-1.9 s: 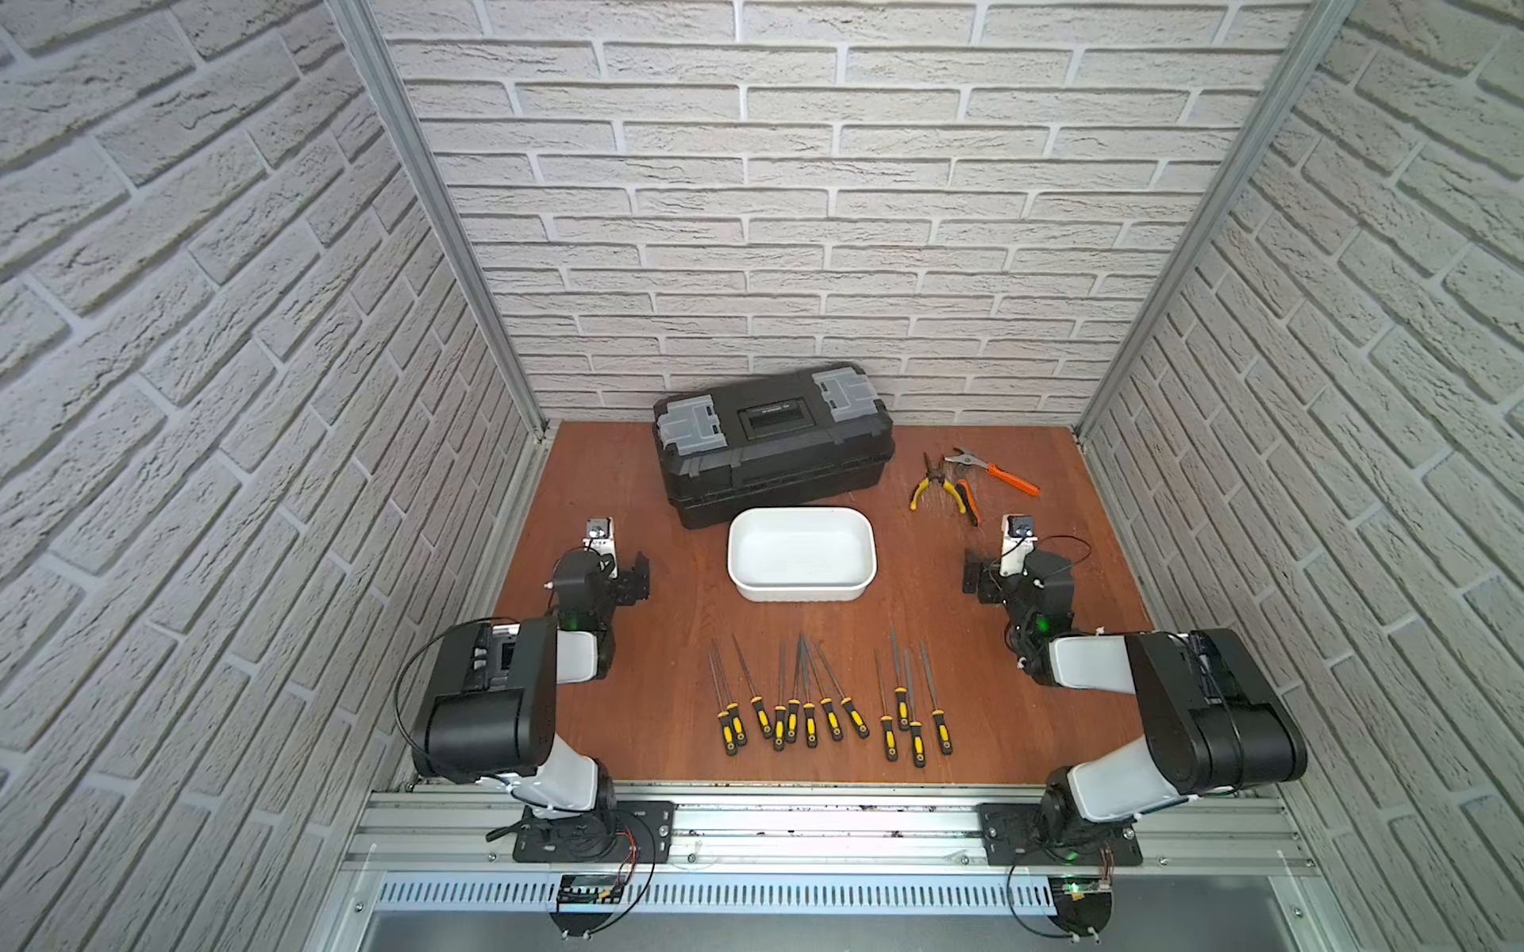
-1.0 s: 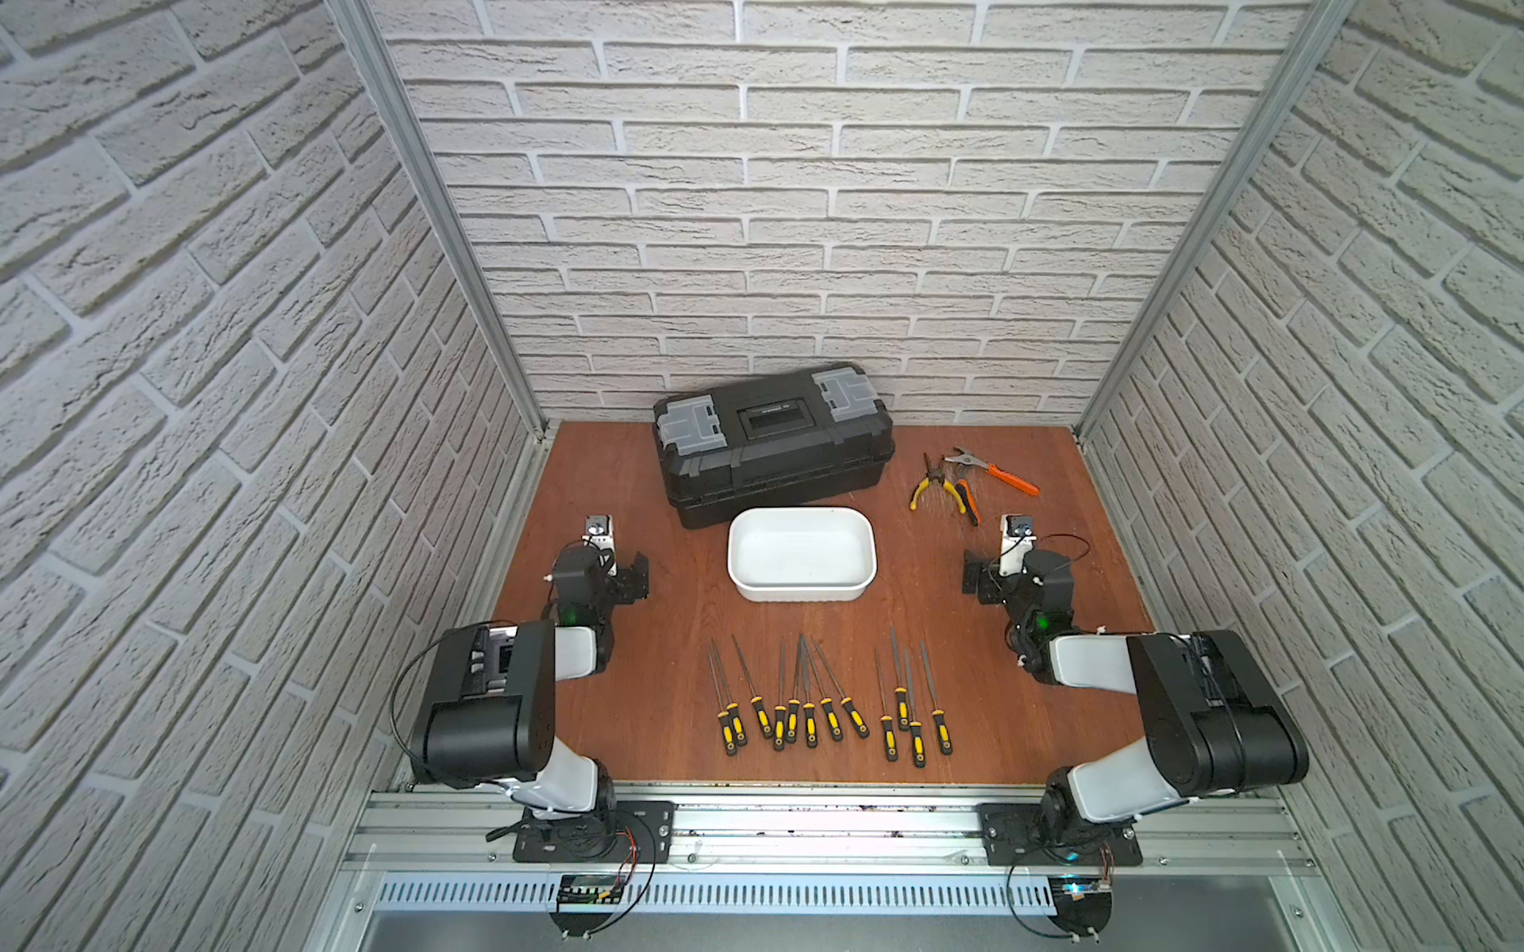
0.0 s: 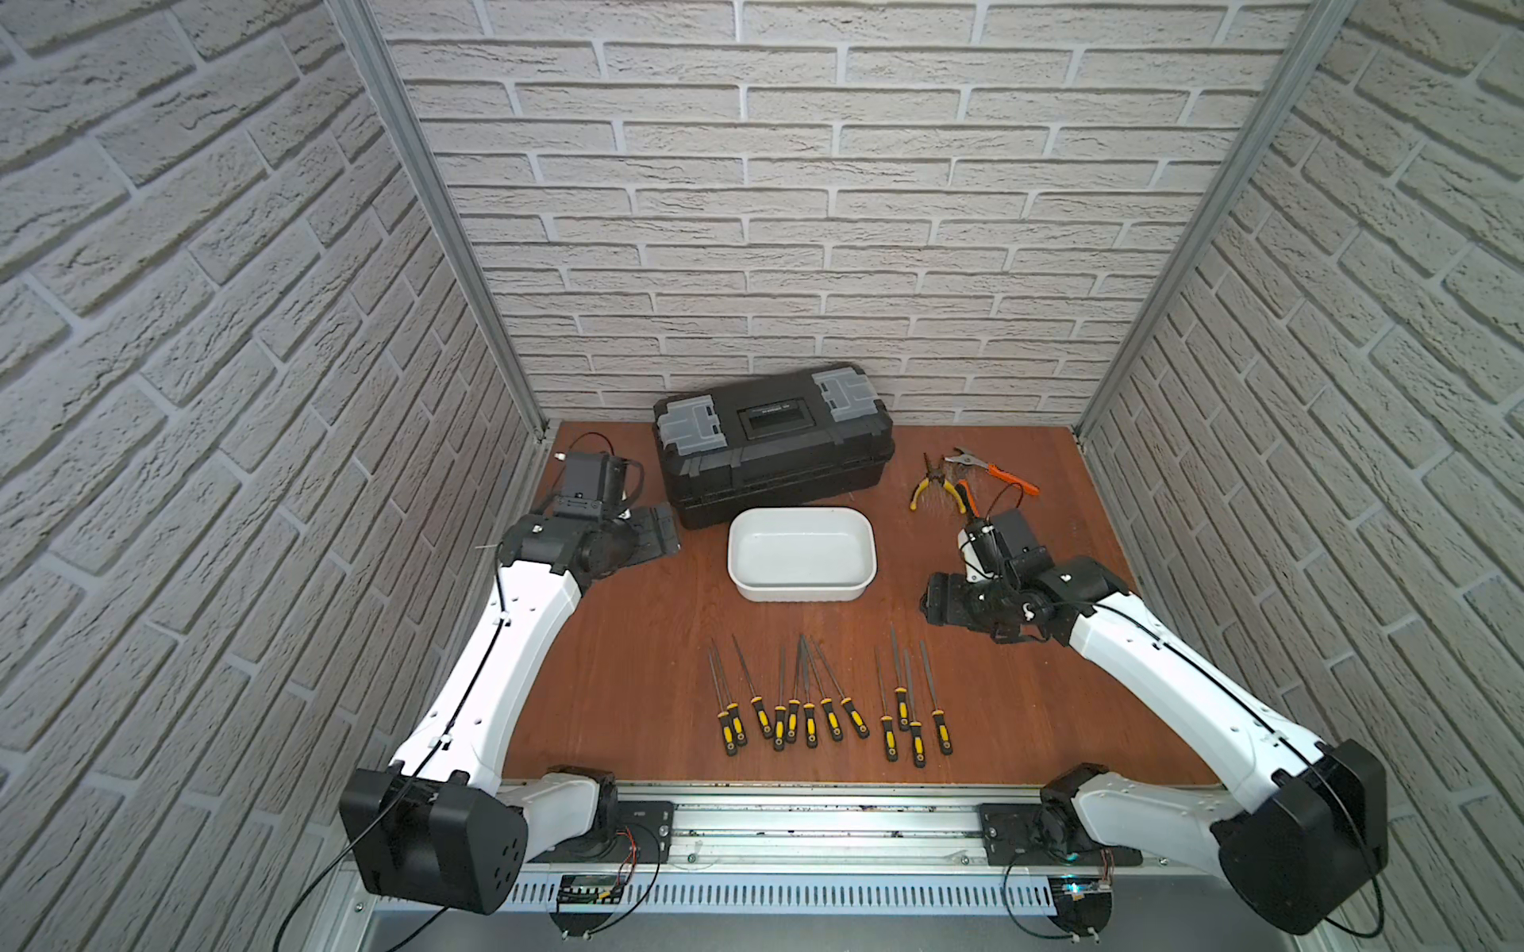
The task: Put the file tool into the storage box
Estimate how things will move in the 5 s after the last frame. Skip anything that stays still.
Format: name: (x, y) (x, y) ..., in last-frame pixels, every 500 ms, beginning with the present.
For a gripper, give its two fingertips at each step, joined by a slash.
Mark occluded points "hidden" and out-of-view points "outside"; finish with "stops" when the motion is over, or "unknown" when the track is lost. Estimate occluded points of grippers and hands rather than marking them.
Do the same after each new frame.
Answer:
file with yellow-black handle: (938, 707) (938, 707) (938, 707) (934, 706) (933, 699) (923, 666) (880, 601) (836, 536) (814, 540) (801, 568) (793, 585)
robot's left gripper: (610, 548)/(668, 527) (671, 571)/(729, 560) (681, 563)/(738, 555) (688, 555)/(744, 551) (693, 549)/(750, 545) (697, 533)/(753, 530) (693, 518)/(750, 511) (675, 545)/(733, 531) (674, 551)/(732, 530) (684, 534)/(739, 510) (682, 533)/(738, 509)
robot's right gripper: (923, 601)/(970, 611) (950, 705)/(986, 714) (930, 721)/(961, 727) (924, 726)/(945, 730) (928, 726)/(935, 727) (940, 686)/(948, 686) (938, 591)/(945, 589) (867, 537)/(870, 531) (837, 553)/(839, 547) (828, 575)/(830, 566) (825, 575)/(831, 557)

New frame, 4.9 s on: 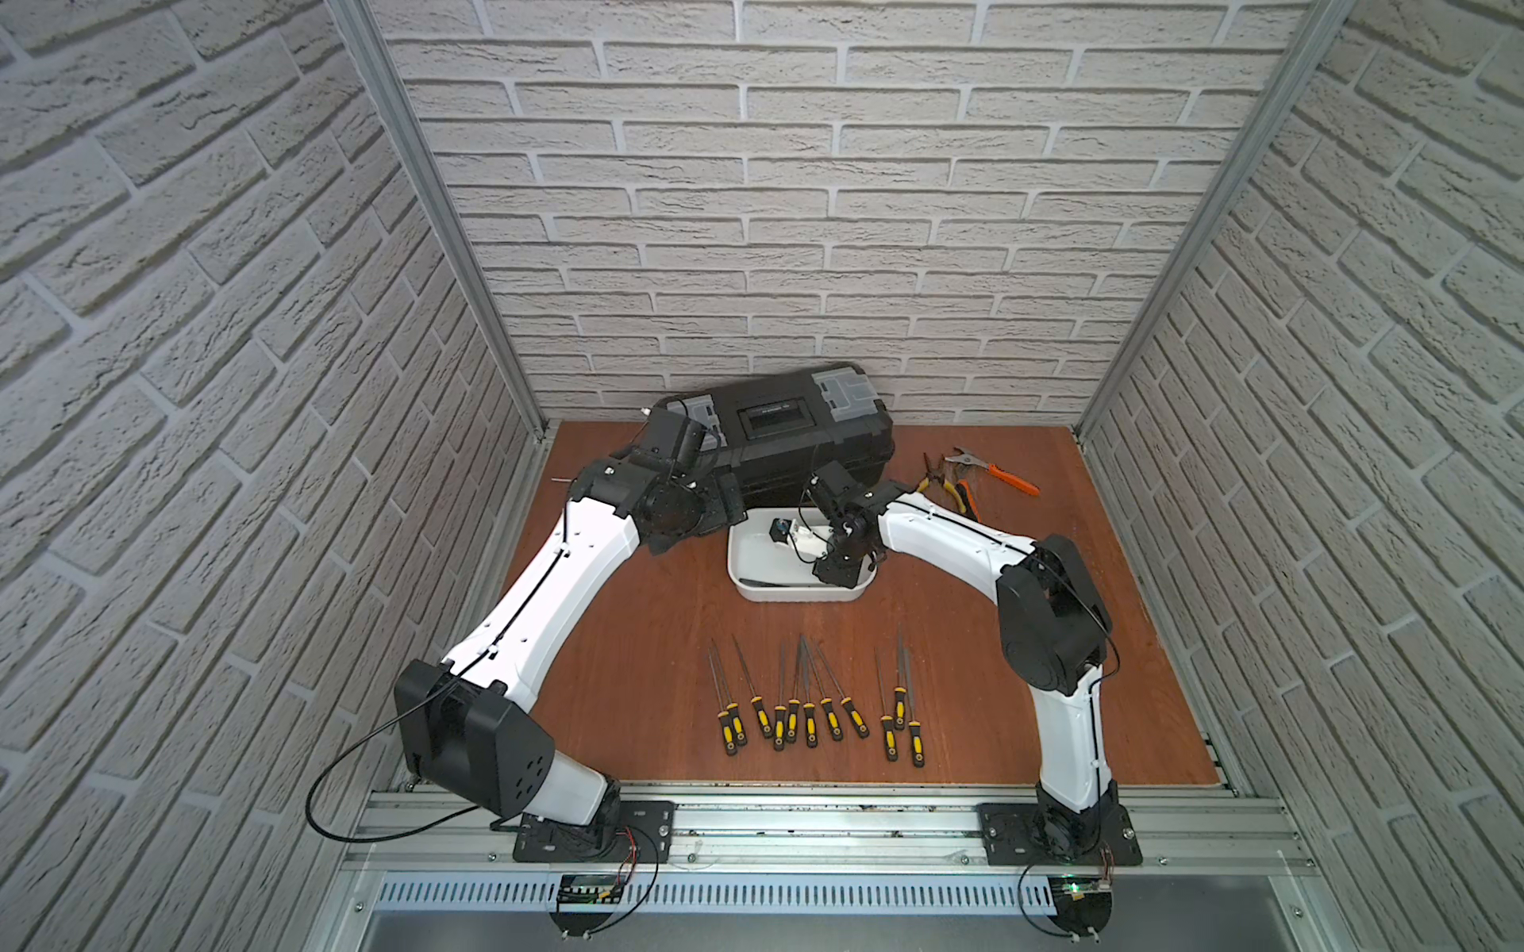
file with yellow-black handle: (914, 714) (914, 714) (914, 714) (914, 714) (914, 714) (914, 714) (919, 714) (929, 661) (892, 578) (855, 495) (815, 525)
robot's left gripper: (684, 532)/(740, 508) (680, 539)/(737, 519) (685, 544)/(743, 530) (700, 549)/(756, 535) (689, 575)/(743, 558) (688, 567)/(743, 551) (687, 563)/(743, 549) (688, 545)/(744, 533) (687, 525)/(744, 510) (669, 545)/(727, 522) (685, 544)/(742, 520)
robot's right gripper: (824, 579)/(830, 561) (857, 517)/(874, 506) (911, 639)/(932, 638) (927, 708)/(947, 709) (910, 733)/(932, 733) (909, 739)/(930, 739) (918, 739)/(927, 739) (928, 686)/(937, 686) (931, 566)/(938, 565) (874, 524)/(878, 519) (836, 547)/(838, 542)

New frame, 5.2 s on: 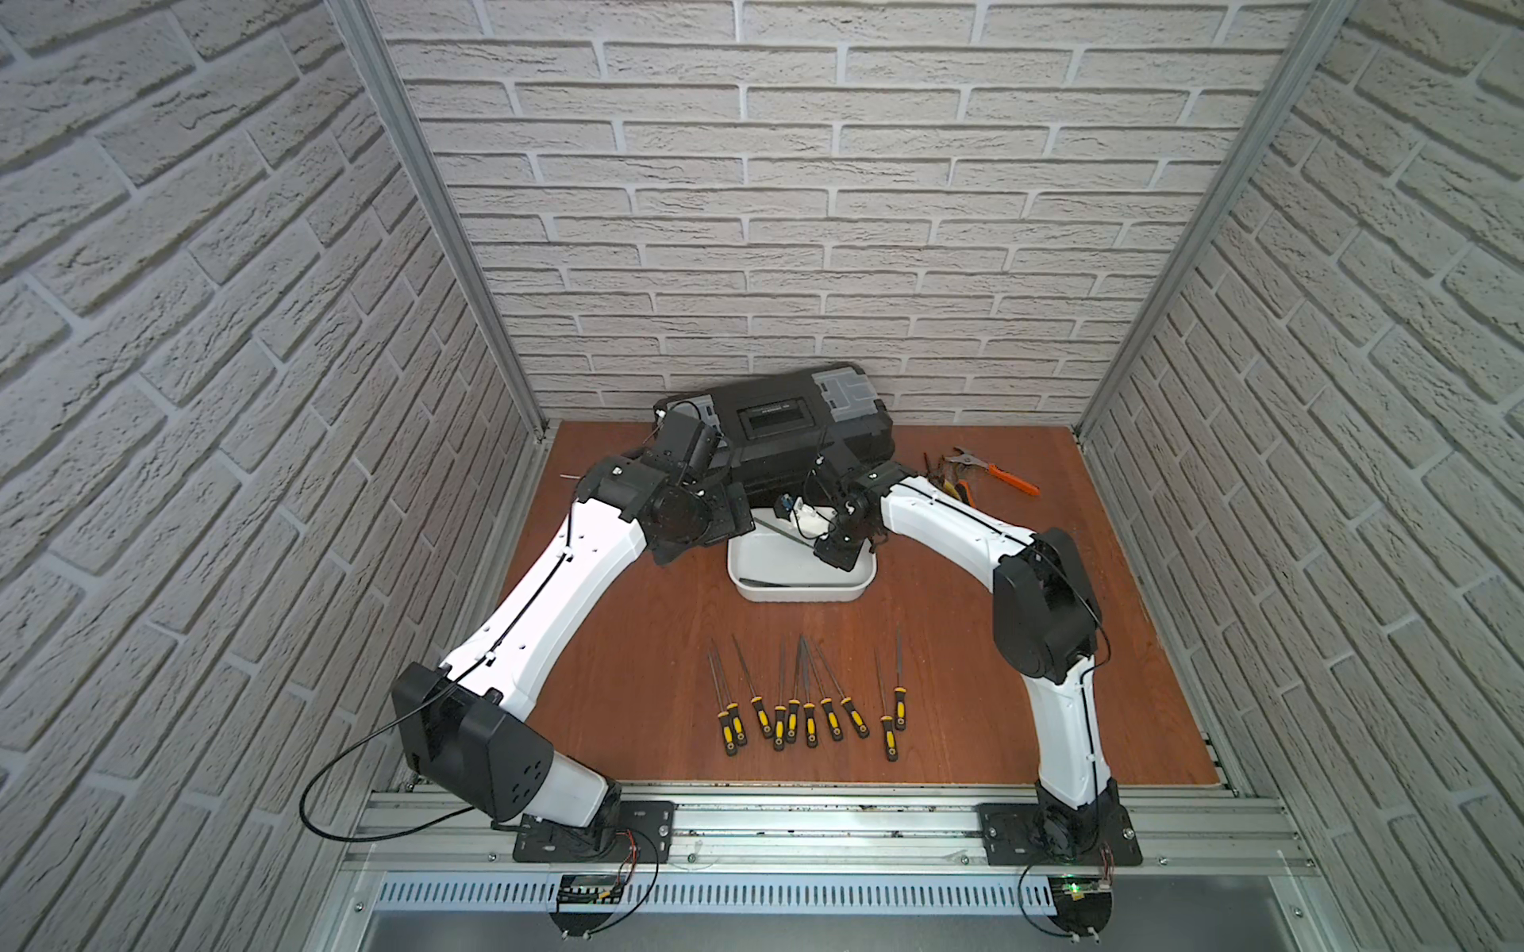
file with yellow-black handle: (803, 540) (798, 574) stops
robot's left gripper: (688, 543)/(745, 520) (690, 544)/(748, 521) (685, 543)/(743, 521) (667, 533)/(726, 515) (692, 557)/(747, 547) (706, 571)/(759, 558) (705, 562)/(757, 549) (700, 565)/(754, 553) (698, 564)/(752, 555) (701, 554)/(755, 546) (704, 546)/(758, 537)
robot's right gripper: (825, 557)/(828, 551) (817, 577)/(821, 568) (816, 579)/(825, 564) (832, 499)/(848, 493) (890, 569)/(910, 571) (919, 670)/(946, 679) (897, 697)/(925, 702) (884, 695)/(908, 699) stops

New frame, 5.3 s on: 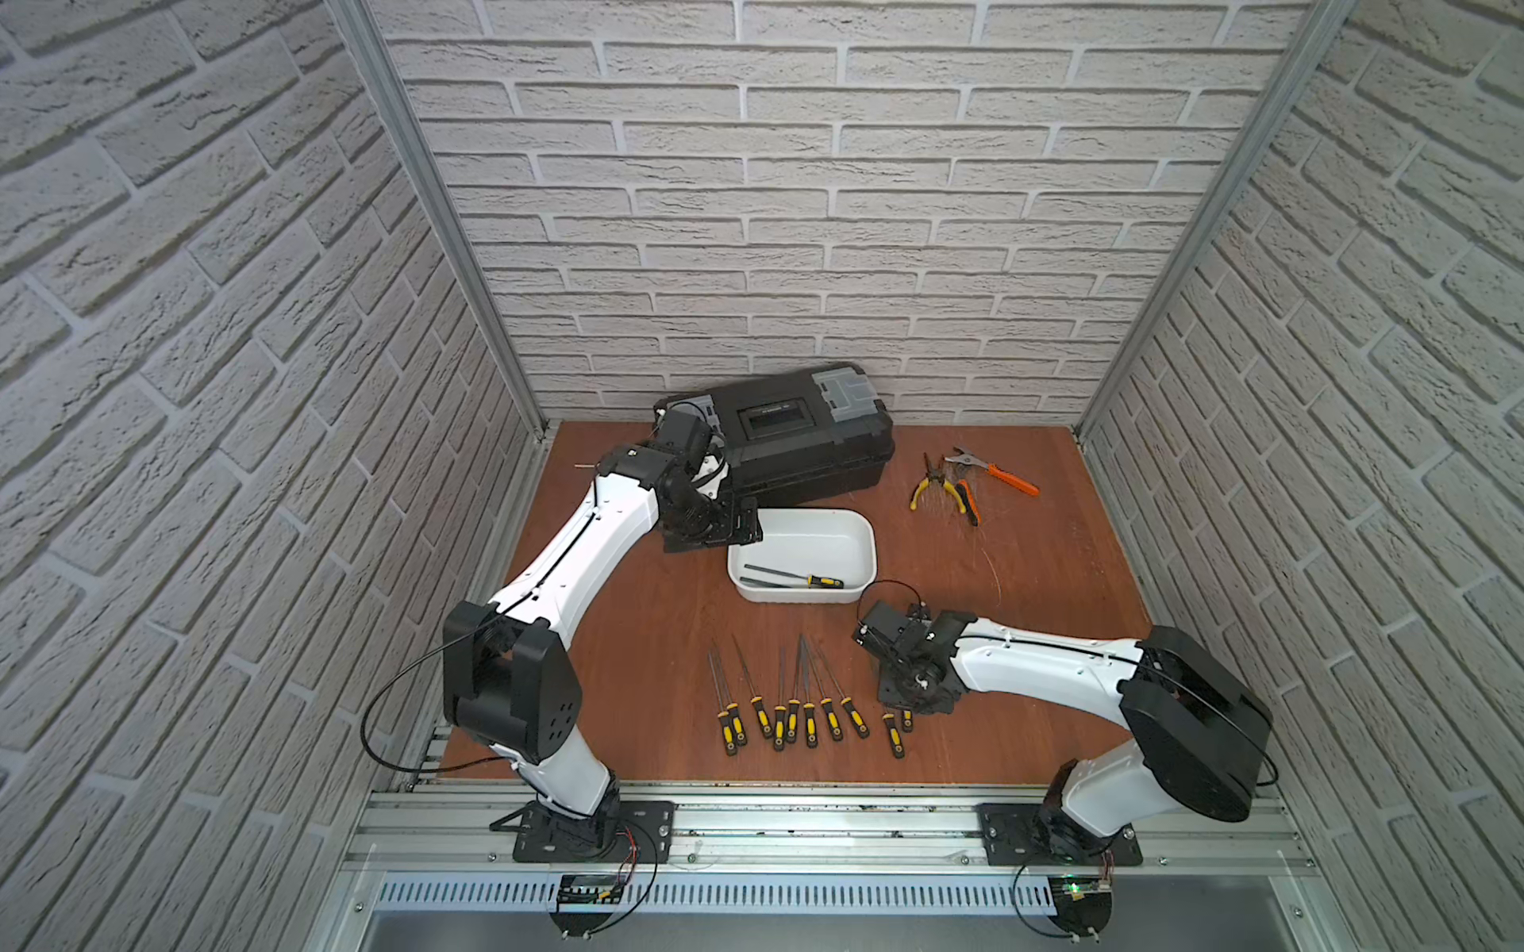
file with yellow-black handle: (905, 688) (945, 616) (868, 560) (810, 534) (793, 551) (793, 562) stops
robot's left gripper: (706, 544)/(760, 535) (697, 511)/(750, 498) (687, 505)/(740, 489) (690, 522)/(744, 503) (688, 521)/(744, 502) (677, 522)/(735, 507) (673, 536)/(730, 521) (703, 553)/(758, 541) (716, 591)/(770, 580) (699, 584)/(754, 572) (691, 582)/(746, 569)
robot's right gripper: (902, 696)/(912, 698) (937, 620)/(947, 621) (869, 542)/(876, 537) (827, 547)/(831, 541) (810, 563)/(814, 556) (809, 578)/(818, 561) (841, 525)/(860, 513) (911, 583)/(934, 584) (916, 678)/(938, 682) (890, 715)/(917, 714) (874, 723)/(899, 720)

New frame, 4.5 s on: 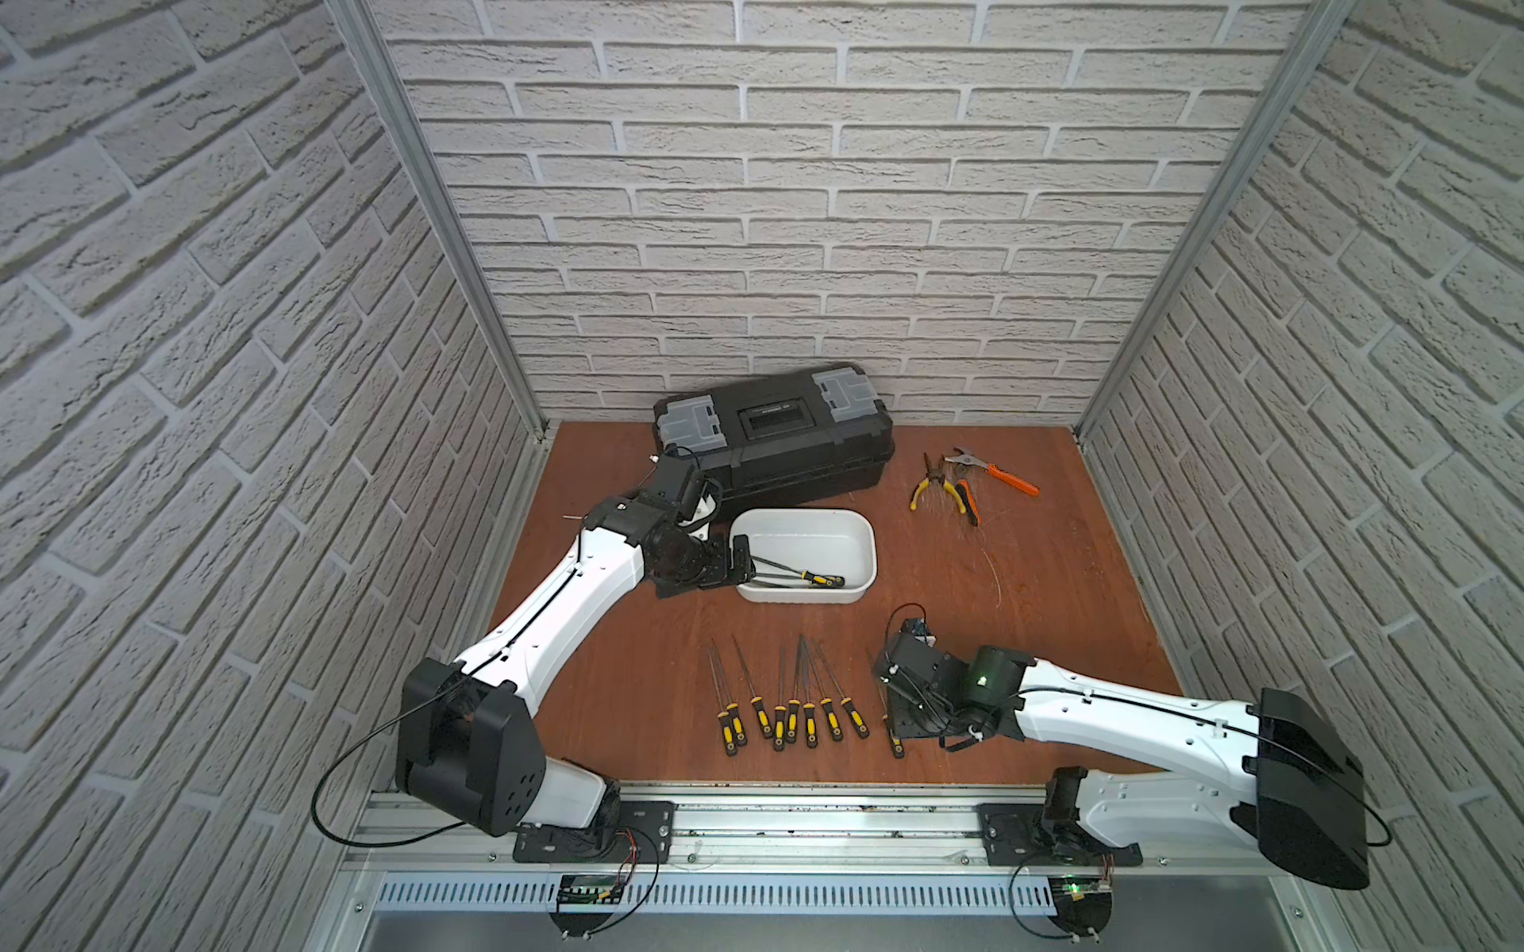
file with yellow-black handle: (888, 712) (888, 712) (886, 712) (911, 665) (897, 588) (842, 540) (801, 537) (794, 547) (795, 562) stops
robot's left gripper: (699, 584)/(754, 572) (691, 582)/(746, 569) (688, 577)/(743, 563) (691, 554)/(747, 547) (686, 532)/(741, 520) (680, 527)/(734, 505) (681, 538)/(737, 514) (684, 530)/(740, 508) (689, 521)/(744, 498) (682, 529)/(739, 508) (649, 549)/(709, 529)
robot's right gripper: (890, 715)/(917, 714) (874, 723)/(899, 720) (883, 728)/(889, 727) (912, 696)/(920, 695) (914, 602)/(921, 599) (844, 544)/(848, 539) (819, 547)/(822, 542) (813, 552)/(815, 547) (809, 568)/(814, 555) (809, 536)/(820, 523) (834, 506)/(851, 503)

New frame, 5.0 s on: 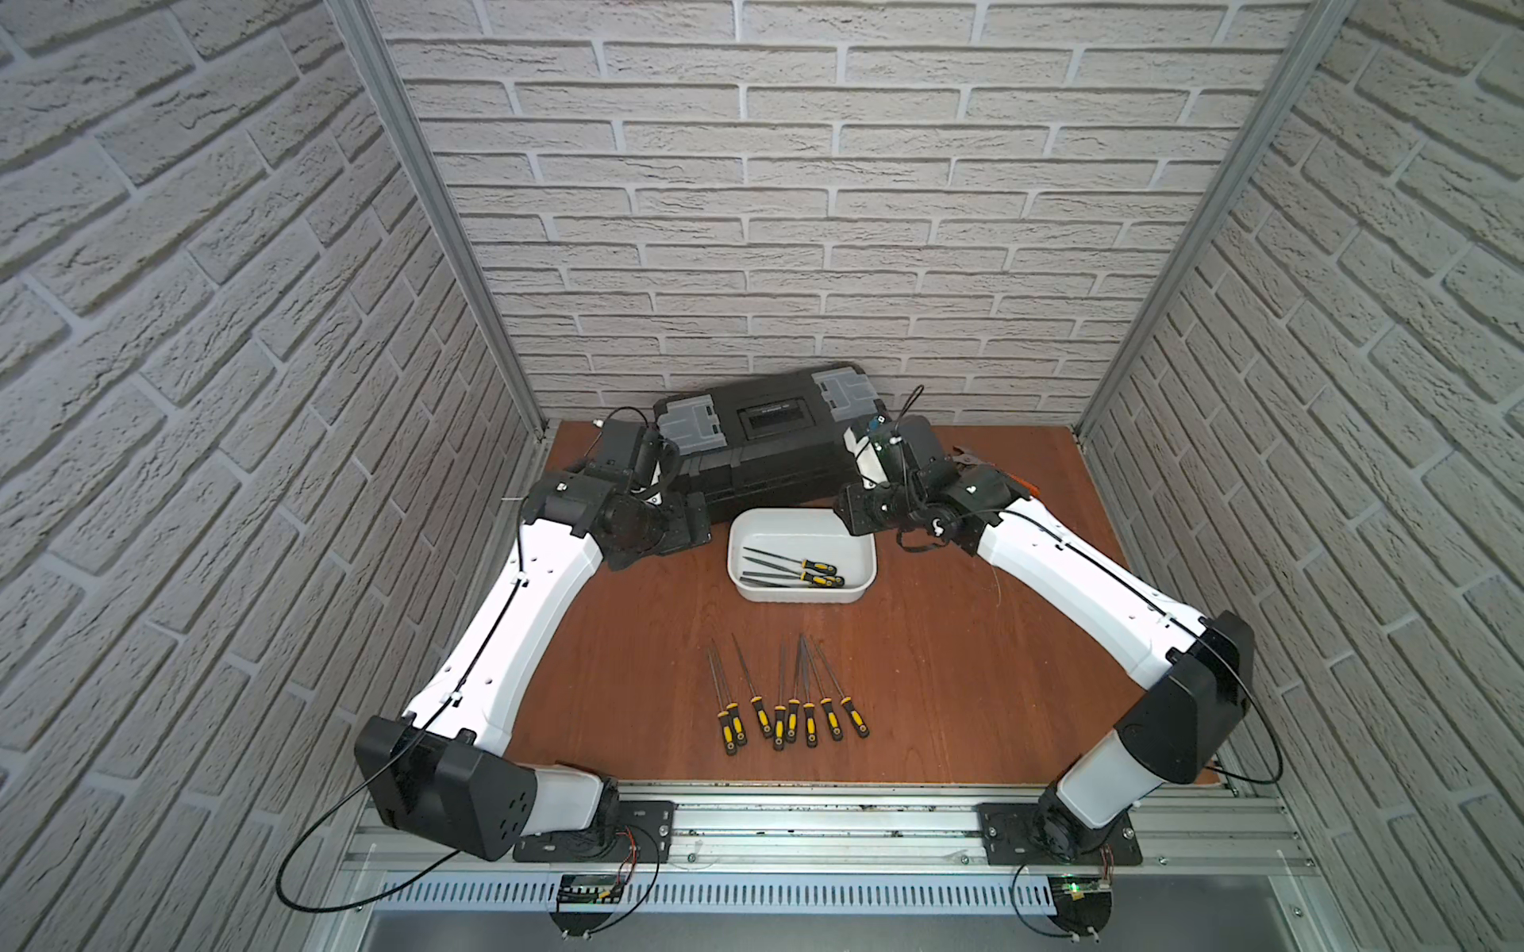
file with yellow-black handle: (843, 695) (843, 695) (843, 695) (843, 695) (843, 695) (857, 692) (884, 681) (869, 604) (826, 517) (802, 518) (793, 516)
robot's left gripper: (649, 549)/(709, 529) (664, 591)/(718, 572) (647, 591)/(698, 569) (656, 568)/(704, 544) (659, 567)/(706, 544) (667, 550)/(716, 531) (665, 544)/(716, 527) (668, 517)/(719, 499) (664, 502)/(712, 479) (681, 516)/(729, 492) (694, 522)/(744, 501)
robot's right gripper: (834, 506)/(851, 503) (858, 624)/(880, 623) (837, 673)/(859, 670) (847, 706)/(869, 699) (840, 713)/(859, 706) (849, 709)/(855, 706) (891, 694)/(898, 691) (885, 642)/(892, 639) (845, 536)/(850, 531) (822, 541)/(824, 536) (817, 538)/(819, 532)

